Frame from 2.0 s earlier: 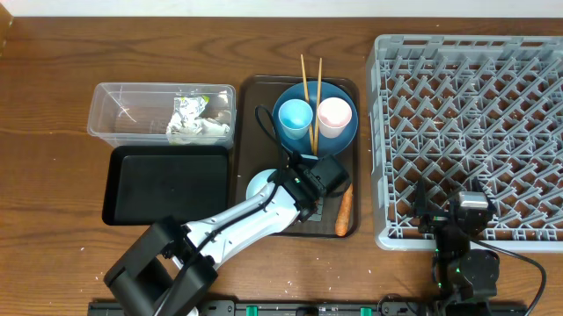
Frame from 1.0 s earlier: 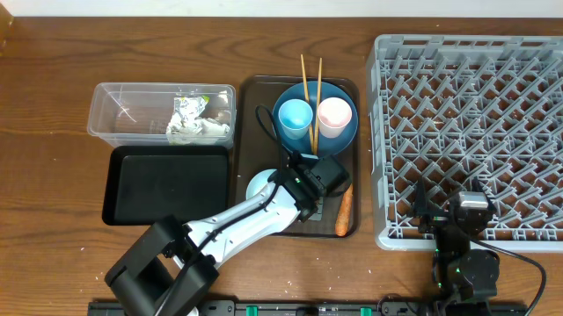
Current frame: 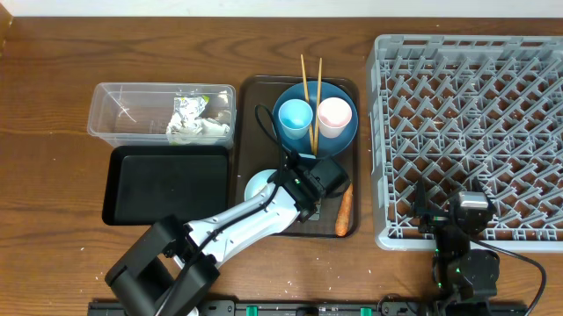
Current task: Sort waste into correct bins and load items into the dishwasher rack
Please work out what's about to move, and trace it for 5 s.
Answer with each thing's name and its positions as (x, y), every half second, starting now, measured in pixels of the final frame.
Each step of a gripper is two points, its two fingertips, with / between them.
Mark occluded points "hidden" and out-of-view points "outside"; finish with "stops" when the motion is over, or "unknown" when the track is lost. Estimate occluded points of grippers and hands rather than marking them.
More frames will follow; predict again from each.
light blue bowl: (271, 196) (267, 197) (252, 188) (237, 180) (191, 173) (174, 168) (160, 178) (158, 177) (170, 171) (178, 164) (180, 167)
white rice: hidden hidden hidden hidden (188, 179) (167, 180) (154, 202) (157, 206) (157, 203) (157, 200) (157, 198)
robot's left gripper: (290, 199)/(297, 201) (291, 201)/(292, 201) (286, 203)/(287, 203) (257, 185)/(258, 185) (209, 164)/(211, 164) (182, 161)/(182, 161) (160, 177)/(160, 177) (154, 172)/(154, 172) (159, 163)/(159, 162) (171, 158)/(171, 158) (171, 157)/(171, 157)

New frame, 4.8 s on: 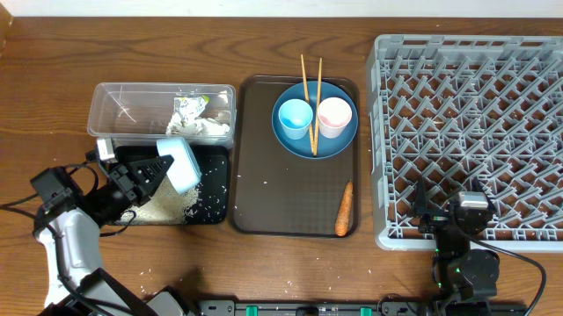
light blue bowl: (179, 165) (181, 169) (180, 166) (179, 164) (175, 163) (178, 157) (235, 163) (264, 178) (270, 187) (273, 189) (276, 192)
robot's left gripper: (172, 159)/(172, 158) (174, 161)/(174, 161) (173, 159)/(173, 159) (171, 157)/(170, 157) (164, 151)/(163, 151) (165, 143)/(165, 143) (244, 150)/(244, 149) (286, 176)/(287, 176) (291, 186)/(292, 186) (297, 190)/(299, 190) (286, 190)/(305, 194)

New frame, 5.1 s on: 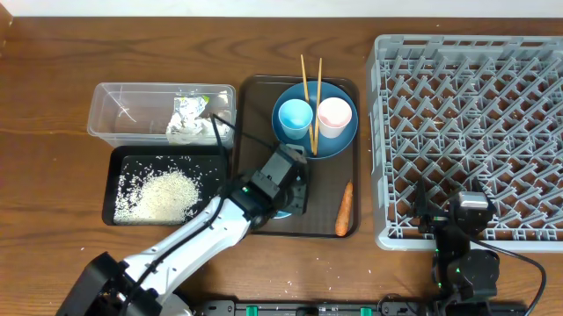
robot's left gripper: (287, 188)/(306, 192) (310, 196)/(332, 204) (329, 206)/(357, 220) (334, 208)/(354, 214) (331, 215)/(352, 221) (330, 215)/(351, 224) (329, 213)/(347, 220) (329, 214)/(348, 221) (332, 218)/(349, 224) (332, 216)/(345, 221) (321, 200)/(335, 206)

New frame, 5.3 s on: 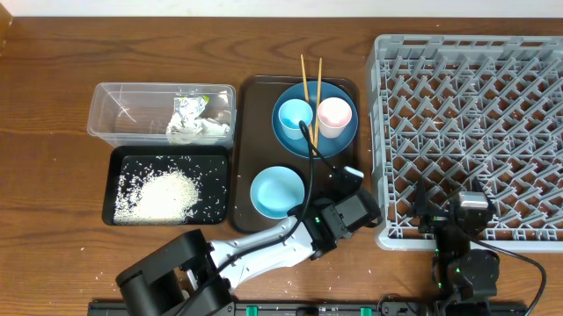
robot's left gripper: (331, 197)/(345, 203) (329, 200)/(346, 205) (332, 207)/(349, 212) (332, 208)/(349, 214) (335, 209)/(344, 212) (332, 202)/(342, 206) (244, 186)/(255, 187) (193, 189)/(204, 186) (194, 189)/(204, 186) (189, 193)/(210, 187) (205, 188)/(229, 181)

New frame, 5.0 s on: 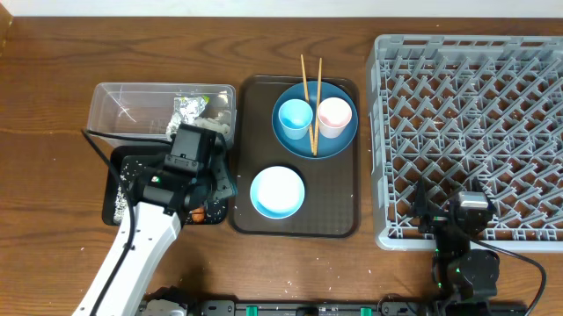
robot's left gripper: (205, 188)/(229, 181) (228, 197)/(251, 192) (226, 197)/(256, 190) (252, 159)/(270, 153) (266, 106)/(285, 101) (278, 116)/(297, 113) (274, 120)/(293, 117) (275, 124)/(292, 121) (275, 124)/(288, 122) (277, 125)/(286, 123) (279, 124)/(281, 124)

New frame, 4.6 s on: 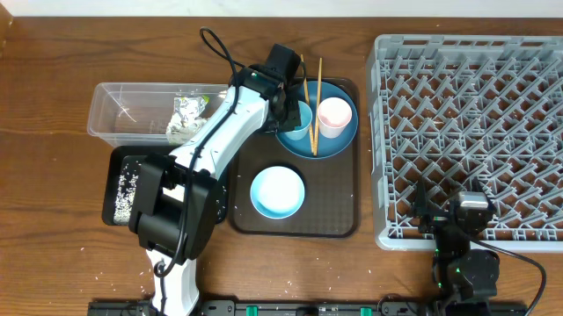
light blue cup: (296, 119) (288, 110) (281, 101) (281, 86) (291, 116) (294, 123) (303, 132) (317, 144) (334, 162) (343, 173) (347, 178)
robot's left gripper: (278, 125)/(284, 124) (278, 124)/(279, 124) (260, 104)/(261, 104) (256, 93)/(257, 93) (266, 123)/(266, 123) (270, 131)/(270, 131) (272, 132)/(272, 132) (294, 148)/(294, 148) (311, 163)/(311, 163) (318, 171)/(319, 171) (322, 175)/(322, 175)
robot's right gripper: (420, 177)/(471, 180) (420, 177)/(471, 180) (420, 177)/(471, 180) (420, 177)/(471, 180) (420, 177)/(471, 180) (379, 194)/(411, 182) (372, 251)/(383, 206) (361, 204)/(363, 186) (362, 212)/(362, 184) (364, 216)/(364, 180) (363, 214)/(365, 178)

